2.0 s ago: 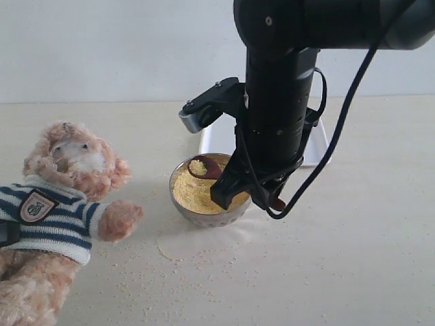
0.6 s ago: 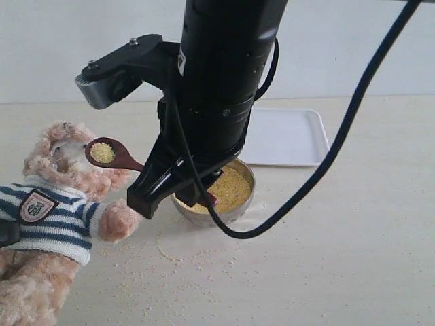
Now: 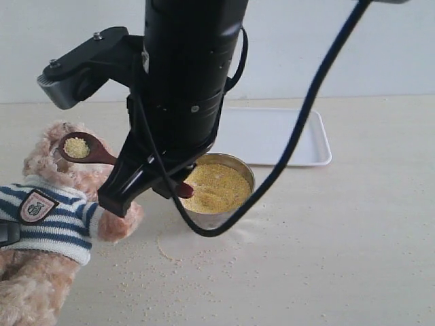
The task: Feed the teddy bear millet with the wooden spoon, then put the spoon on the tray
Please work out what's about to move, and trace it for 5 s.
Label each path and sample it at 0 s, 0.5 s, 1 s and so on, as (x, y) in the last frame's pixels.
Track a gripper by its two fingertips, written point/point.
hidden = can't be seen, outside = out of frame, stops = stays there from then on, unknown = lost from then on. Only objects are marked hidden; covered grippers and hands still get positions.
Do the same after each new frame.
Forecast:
dark red wooden spoon: (119, 165) (107, 161) (110, 163) (112, 165) hidden hidden hidden hidden (206, 139) hidden hidden
right gripper: (162, 192)/(171, 177) (150, 184)/(157, 169) (150, 178)/(155, 163) (151, 173)/(154, 159) (151, 174)/(154, 161) (150, 170)/(153, 157) (150, 165)/(152, 152) (186, 161)/(190, 149) (237, 159)/(244, 148) (250, 166)/(255, 156) (264, 174)/(266, 164)

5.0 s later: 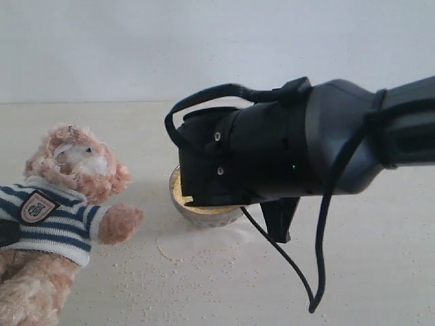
dark red wooden spoon: hidden hidden hidden hidden hidden hidden hidden hidden (232, 194) (229, 186) (226, 179)
right gripper: (264, 174)/(266, 164) (260, 181)/(260, 171) (249, 178)/(247, 167) (244, 177)/(243, 166) (241, 179)/(240, 169) (244, 186)/(243, 176) (249, 196)/(249, 186) (255, 205)/(256, 194) (258, 206)/(260, 195) (256, 199)/(259, 188) (254, 192)/(258, 181)

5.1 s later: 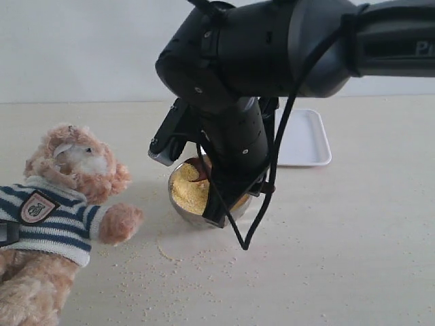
dark red wooden spoon: (226, 178) (239, 183) (239, 195) (232, 208) (208, 197) (157, 174) (132, 158) (117, 159) (107, 156) hidden hidden
right gripper: (254, 191)/(258, 180) (266, 199)/(272, 188) (267, 213)/(274, 201) (261, 226)/(269, 214) (242, 215)/(251, 203) (200, 195)/(209, 181) (177, 179)/(185, 164) (162, 174)/(167, 160) (153, 167)/(155, 154) (151, 173)/(153, 160) (157, 174)/(159, 161)

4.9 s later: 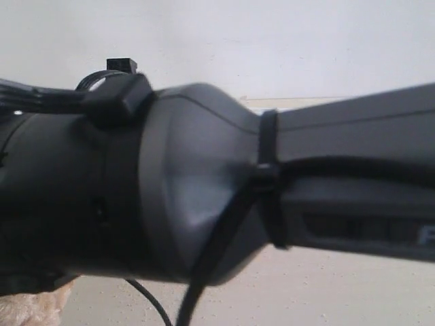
dark red wooden spoon: hidden hidden hidden (245, 165) (248, 167) (249, 173) (246, 185) (238, 194) (225, 196) (222, 195) (221, 191)
right gripper: (150, 177)/(152, 164) (203, 165)/(206, 152) (282, 157)/(283, 145) (275, 167)/(276, 156) (277, 171)/(278, 160) (279, 178)/(280, 166) (275, 192)/(276, 181) (265, 204)/(268, 193) (252, 208)/(256, 197) (247, 206)/(253, 195) (246, 204)/(252, 193)

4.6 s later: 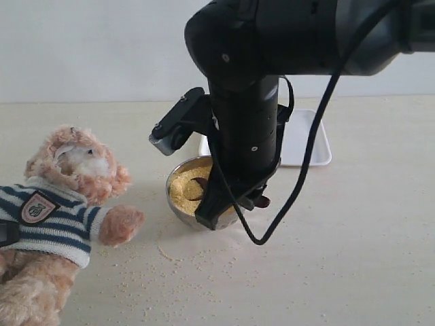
dark red wooden spoon: (223, 194) (220, 191) (225, 187) (223, 192) (226, 187) (202, 191) (151, 176) (114, 168) (109, 162) hidden hidden
right gripper: (247, 206)/(253, 194) (245, 204)/(252, 193) (250, 199)/(258, 188) (251, 207)/(259, 195) (254, 204)/(262, 192) (233, 209)/(241, 197) (187, 196)/(195, 183) (151, 187)/(159, 172) (146, 174)/(151, 160) (142, 157)/(145, 143) (135, 146)/(137, 132)

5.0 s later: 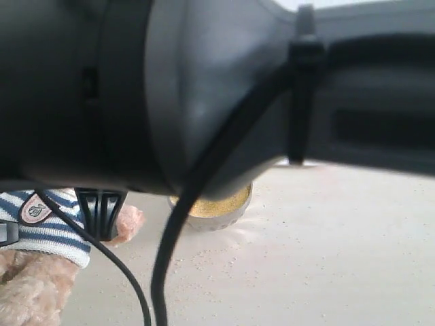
dark red wooden spoon: hidden hidden hidden hidden hidden (276, 111) (279, 116) (276, 125) (274, 130) stops
right gripper: (135, 146)/(137, 132) (138, 145)/(139, 131) (182, 135)/(189, 123) (221, 133)/(229, 125) (259, 131)/(269, 127) (282, 132)/(293, 129) (282, 135)/(292, 132) (278, 143)/(288, 141) (277, 148)/(287, 146) (275, 142)/(296, 141) (323, 155)/(339, 134)

